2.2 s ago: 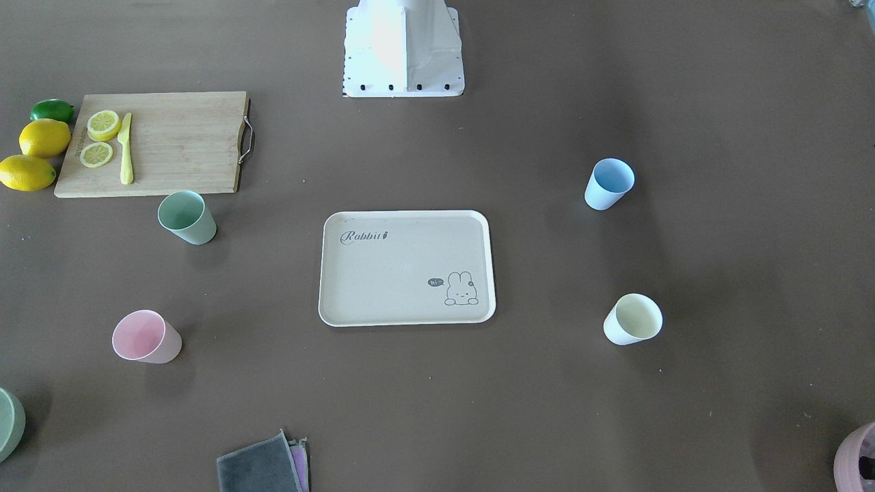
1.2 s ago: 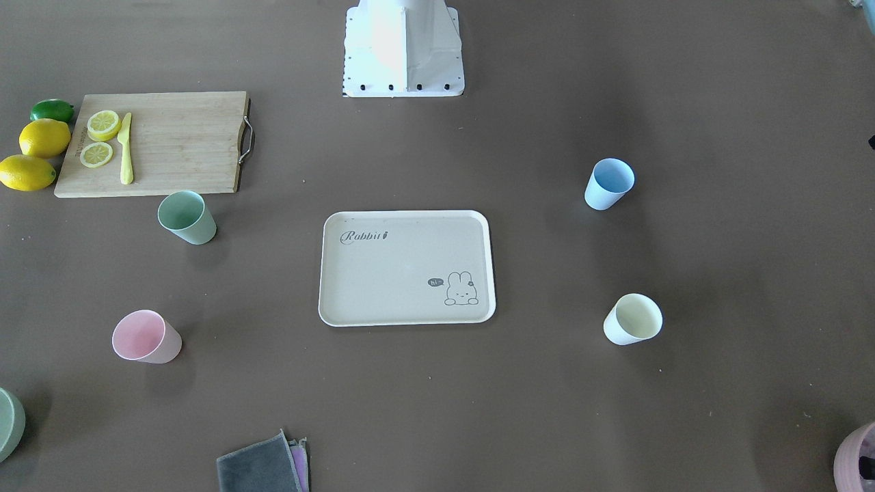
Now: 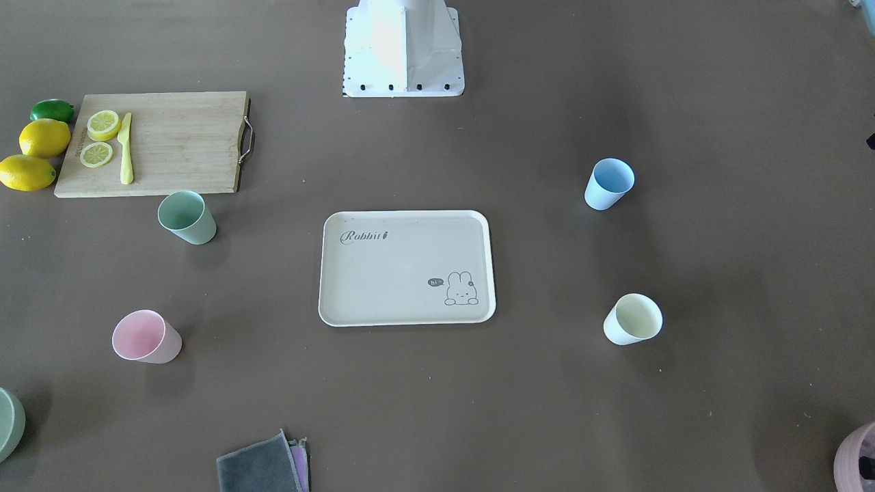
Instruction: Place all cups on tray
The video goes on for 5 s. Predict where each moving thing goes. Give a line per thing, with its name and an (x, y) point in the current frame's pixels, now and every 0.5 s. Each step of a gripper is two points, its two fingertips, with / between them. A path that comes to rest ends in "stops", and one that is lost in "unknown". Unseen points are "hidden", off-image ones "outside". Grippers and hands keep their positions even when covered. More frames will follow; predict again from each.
green cup: (187, 217) (187, 217) (187, 217) (187, 217) (187, 217) (199, 217) (236, 216) (273, 215) (310, 211) (347, 207) (351, 214)
blue cup: (608, 183) (608, 183) (608, 183) (608, 183) (608, 183) (608, 183) (608, 183) (608, 183) (608, 183) (608, 183) (558, 196)
robot's left gripper: outside/(872, 147) outside/(873, 148) outside/(872, 148) outside/(870, 150) outside/(870, 151) outside/(865, 157) (850, 183)/(803, 179) (736, 176)/(693, 173) (674, 180)/(633, 177) (642, 186)/(617, 184) (592, 194)/(590, 194)
robot's right gripper: outside outside (23, 197)/outside (115, 202)/(70, 210) (169, 204)/(125, 211) (188, 205)/(149, 211) (185, 211)/(180, 212) (245, 215)/(244, 215) (319, 206)/(318, 206) (334, 204)/(332, 204) (337, 217)/(336, 217)

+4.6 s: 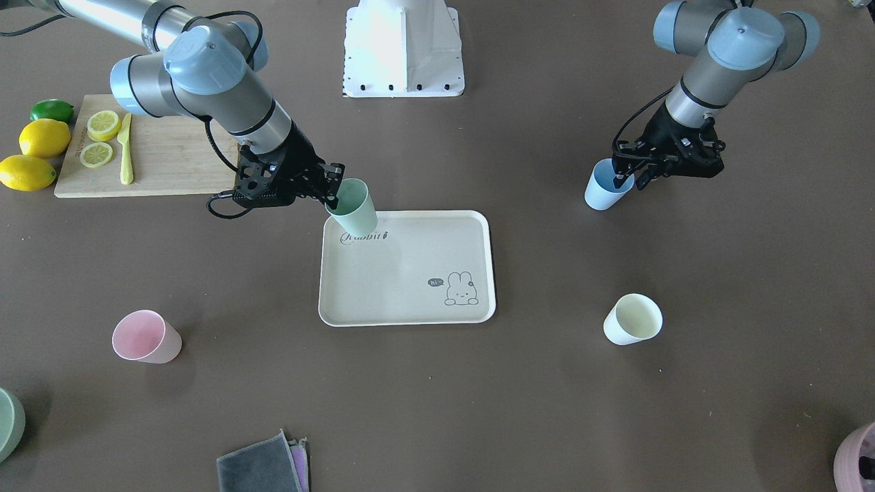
green cup: (351, 206) (351, 215) (350, 224) stops
blue cup: (608, 183) (551, 197) (493, 212) (463, 220) (458, 224) stops
pink cup: (146, 336) (146, 336) (146, 336) (146, 336) (146, 336) (146, 336) (146, 336) (196, 323) (261, 305) (321, 284) (353, 273)
cream cup: (633, 318) (633, 318) (633, 318) (633, 318) (633, 318) (633, 318) (633, 318) (633, 318) (633, 318) (631, 319) (605, 314)
robot's left gripper: (639, 186)/(617, 184) (583, 195)/(582, 195) (512, 213)/(510, 213) (476, 226)/(475, 226) (494, 231)/(460, 230) (568, 240)/(516, 238) (643, 249)/(588, 247) (704, 259)/(650, 259) (699, 297)/(646, 301) (684, 319)/(640, 322) (631, 321)/(625, 321)
robot's right gripper: (334, 206)/(333, 206) (337, 218)/(335, 218) (338, 222)/(310, 221) (271, 244)/(222, 243) (183, 288)/(130, 288) (149, 323)/(95, 319) (139, 339)/(95, 336) (157, 326)/(153, 326) (250, 306)/(248, 306) (308, 284)/(306, 284) (341, 272)/(339, 272)

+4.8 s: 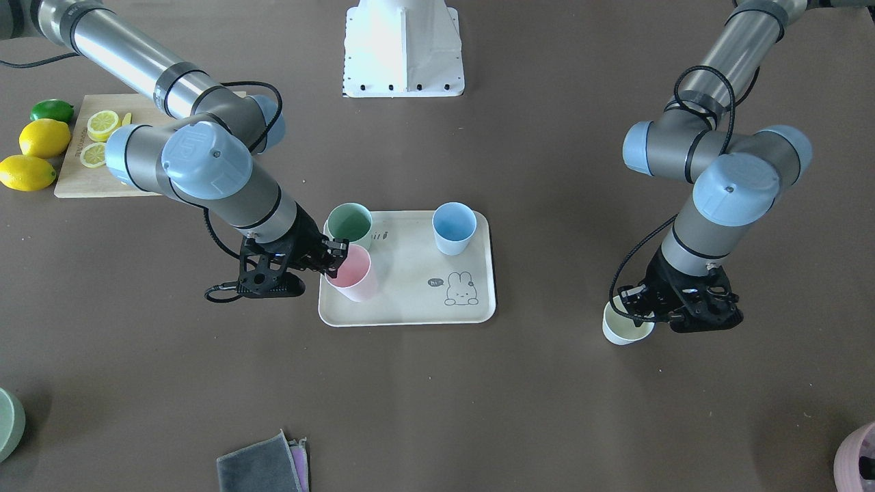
cream cup: (628, 320) (559, 301) (491, 282) (455, 272) (448, 268) stops
robot's left gripper: (649, 319)/(634, 321) (582, 319)/(581, 319) (499, 285)/(498, 285) (467, 268)/(463, 269) (550, 261)/(502, 259) (745, 243)/(686, 233) (873, 225)/(813, 214) outside/(846, 198) outside/(869, 185) outside/(874, 192) outside
robot's right gripper: (334, 273)/(332, 273) (350, 274)/(335, 274) (318, 290)/(268, 291) (273, 296)/(223, 297) (189, 310)/(137, 313) (33, 312)/outside outside outside outside outside outside

